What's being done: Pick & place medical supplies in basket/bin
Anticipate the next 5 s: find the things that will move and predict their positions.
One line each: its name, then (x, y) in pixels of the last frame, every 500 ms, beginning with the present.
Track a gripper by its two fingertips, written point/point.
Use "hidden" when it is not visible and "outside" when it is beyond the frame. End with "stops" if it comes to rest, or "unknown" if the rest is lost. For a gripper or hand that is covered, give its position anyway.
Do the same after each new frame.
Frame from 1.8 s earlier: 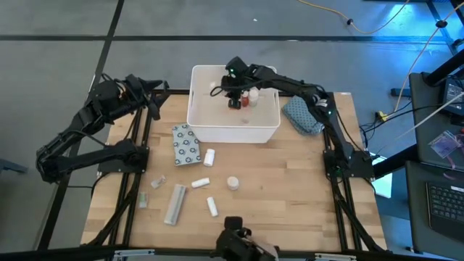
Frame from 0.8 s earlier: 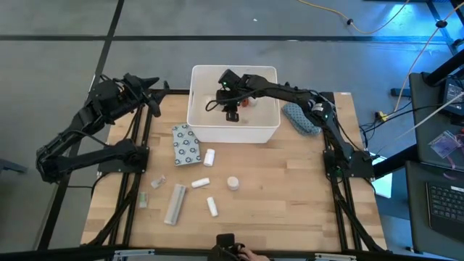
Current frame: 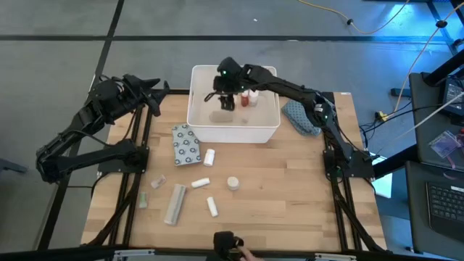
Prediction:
robot's left gripper: (161, 80)/(170, 88) (168, 88)/(174, 95) (175, 108)/(176, 118) (165, 112)/(171, 121) (163, 120)/(170, 127) (165, 133)/(170, 140) (163, 138)/(170, 143) (165, 156)/(172, 160) (167, 189)/(176, 193) (173, 195)/(182, 198) (171, 196)/(183, 199)
robot's right gripper: (218, 99)/(220, 88) (207, 109)/(207, 95) (210, 159)/(210, 145) (233, 181)/(237, 169) (229, 184)/(233, 173) (213, 187)/(213, 174) (191, 196)/(184, 184) (193, 197)/(187, 185) (224, 191)/(221, 178) (230, 187)/(226, 173) (231, 187)/(228, 173)

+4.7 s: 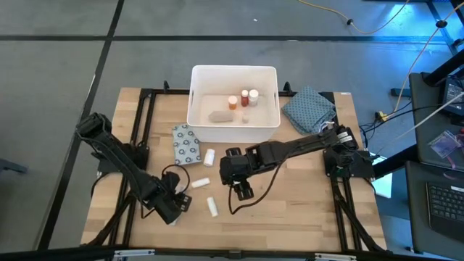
long beige bandage roll: (175, 204) (175, 204) (175, 204) (184, 165) (203, 113) (220, 88) (219, 102) (215, 107) (215, 105) stops
robot's left gripper: (172, 195)/(182, 199) (172, 197)/(184, 200) (172, 198)/(182, 201) (184, 168)/(187, 169) (197, 91)/(200, 94) (222, 88)/(224, 91) (217, 105)/(218, 108) (217, 108)/(218, 113) (216, 107)/(217, 115) (219, 90)/(222, 99) (210, 86)/(216, 96)
robot's right gripper: (231, 187)/(228, 173) (231, 187)/(227, 173) (231, 187)/(228, 173) (252, 171)/(251, 156) (248, 149)/(251, 134) (252, 125)/(259, 113) (254, 119)/(262, 107) (254, 123)/(261, 112) (257, 127)/(263, 116) (259, 128)/(265, 117) (255, 132)/(261, 120)

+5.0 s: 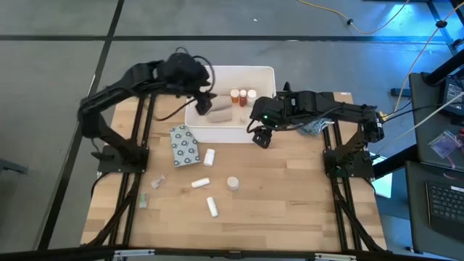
robot's left gripper: (210, 86)/(216, 96) (194, 115)/(200, 126) (177, 127)/(187, 133) (178, 155)/(188, 161) (178, 166)/(187, 172) (177, 169)/(186, 175) stops
robot's right gripper: (255, 132)/(261, 120) (253, 148)/(259, 136) (253, 163)/(259, 150) (252, 172)/(256, 158) (240, 186)/(244, 172) (238, 196)/(241, 185) (238, 195)/(241, 185) (239, 193)/(245, 178) (234, 189)/(241, 174) (229, 188)/(235, 173) (228, 190)/(230, 184)

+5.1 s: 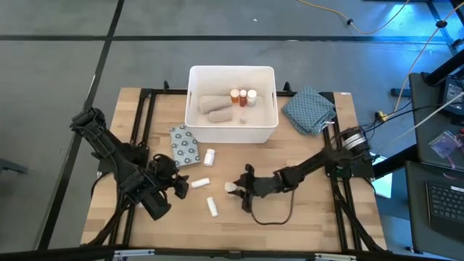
short beige bandage roll: (231, 188) (239, 125) (222, 98) (215, 96) (214, 111) (213, 117) stops
robot's left gripper: (179, 170)/(188, 176) (181, 156)/(190, 161) (174, 120)/(184, 125) (161, 99)/(172, 103) (157, 95)/(168, 100) (158, 98)/(169, 102) (165, 109)/(175, 114) (166, 113)/(176, 117) (177, 132)/(186, 138) (183, 157)/(188, 168) (209, 195)/(205, 208)
robot's right gripper: (228, 191)/(229, 186) (236, 132)/(237, 126) (218, 89)/(219, 84) (221, 109)/(222, 105) (222, 116)/(223, 111) (219, 120)/(221, 110) (215, 105)/(217, 92) (219, 152)/(216, 137) (216, 191)/(219, 176) (211, 202)/(216, 190) (242, 212)/(247, 198)

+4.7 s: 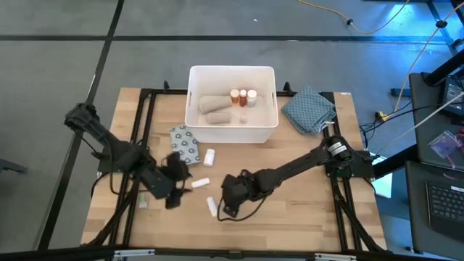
white gauze roll: (212, 207) (212, 207) hidden hidden (230, 157) (226, 131) (223, 105) (219, 100) (215, 109) stops
robot's left gripper: (193, 176)/(193, 189) (210, 201)/(205, 211) (214, 203)/(209, 210) (212, 203)/(209, 207) (227, 157)/(227, 160) (220, 92)/(221, 94) (216, 92)/(216, 94) (216, 97)/(216, 100) (214, 89)/(214, 96) (223, 69)/(226, 79) (207, 121)/(209, 131)
robot's right gripper: (226, 202)/(233, 190) (248, 211)/(255, 198) (259, 205)/(266, 192) (279, 186)/(288, 174) (294, 159)/(300, 146) (300, 132)/(308, 119) (300, 116)/(310, 107) (298, 112)/(309, 104) (297, 116)/(308, 107) (297, 118)/(307, 106) (294, 121)/(304, 109)

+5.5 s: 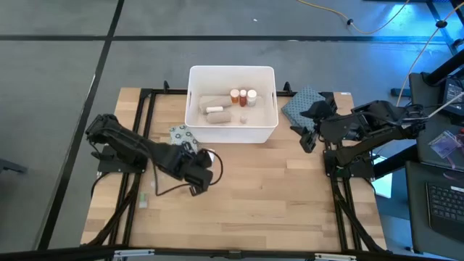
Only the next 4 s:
white gauze roll: hidden hidden hidden hidden hidden (211, 94) hidden hidden (203, 107)
robot's left gripper: (198, 164)/(201, 173) (203, 174)/(206, 182) (199, 179)/(201, 187) (199, 186)/(199, 188) (216, 145)/(217, 147) (208, 97)/(209, 99) (210, 102)/(210, 104) (210, 108)/(210, 112) (206, 94)/(208, 101)
robot's right gripper: (291, 127)/(300, 114) (289, 129)/(298, 117) (289, 129)/(298, 116) (289, 129)/(298, 116) (289, 128)/(298, 115) (290, 116)/(301, 105) (292, 107)/(304, 97) stops

